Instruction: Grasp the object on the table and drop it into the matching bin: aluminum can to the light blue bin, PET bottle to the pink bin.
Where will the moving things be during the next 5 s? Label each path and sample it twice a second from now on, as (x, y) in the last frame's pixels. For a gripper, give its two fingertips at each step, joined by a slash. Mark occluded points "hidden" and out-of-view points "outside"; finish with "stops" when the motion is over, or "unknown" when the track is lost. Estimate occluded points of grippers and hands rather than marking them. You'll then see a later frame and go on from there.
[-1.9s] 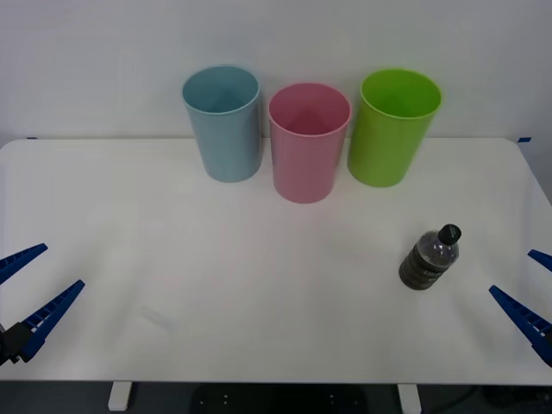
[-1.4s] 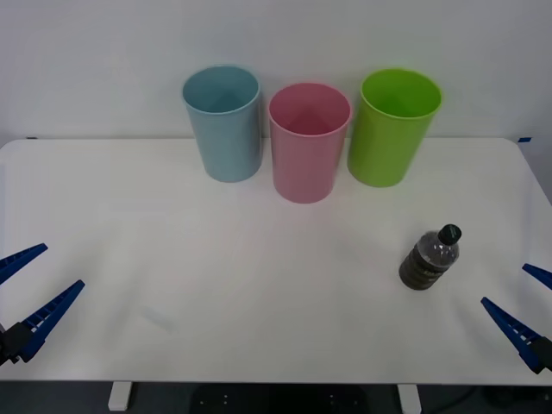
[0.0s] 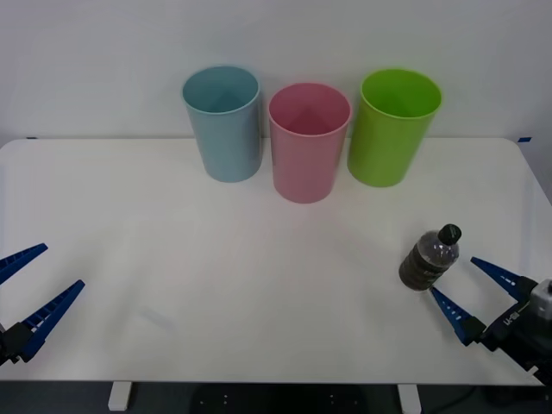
PET bottle with black cap: (430, 258) (430, 258) (430, 258) (430, 258) (425, 260) (427, 254) (431, 236) (437, 209) (437, 173) (426, 129) (409, 94)
robot's right gripper: (434, 287)/(471, 261) (415, 278)/(453, 254) (398, 268)/(437, 246) (392, 265)/(431, 243) (406, 257)/(418, 250) (408, 249)/(417, 244) (411, 230)/(421, 225) (415, 204)/(424, 199) (409, 168)/(417, 163) (398, 122)/(406, 117) (383, 93)/(391, 89)

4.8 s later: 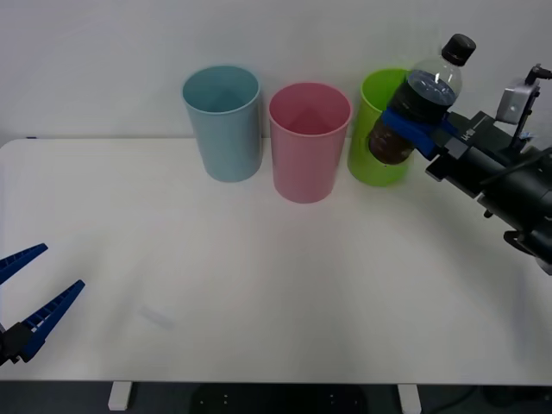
PET bottle with black cap: (419, 102) (393, 82) (367, 64) (346, 61) (324, 58) hidden hidden hidden hidden hidden hidden
robot's right gripper: (390, 105)/(398, 100) (370, 80)/(379, 76) (344, 66)/(353, 61) (319, 61)/(329, 57) (299, 60)/(308, 56) (292, 63)/(313, 53) (284, 71)/(323, 52) (301, 86)/(338, 64) (322, 127)/(356, 97) (355, 173)/(386, 136) (393, 216)/(425, 175)

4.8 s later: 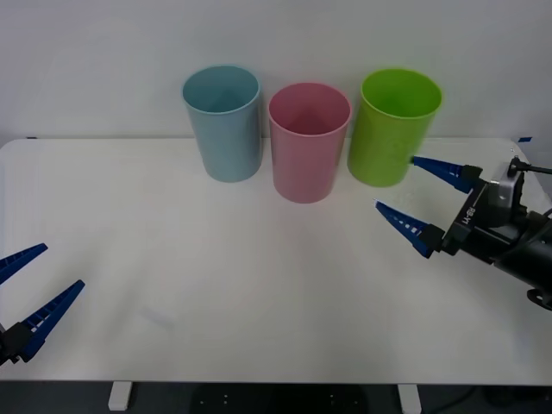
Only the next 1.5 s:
robot's right gripper: (379, 201)/(410, 161) (415, 239)/(449, 197) (450, 270)/(486, 229) (467, 277)/(503, 235)

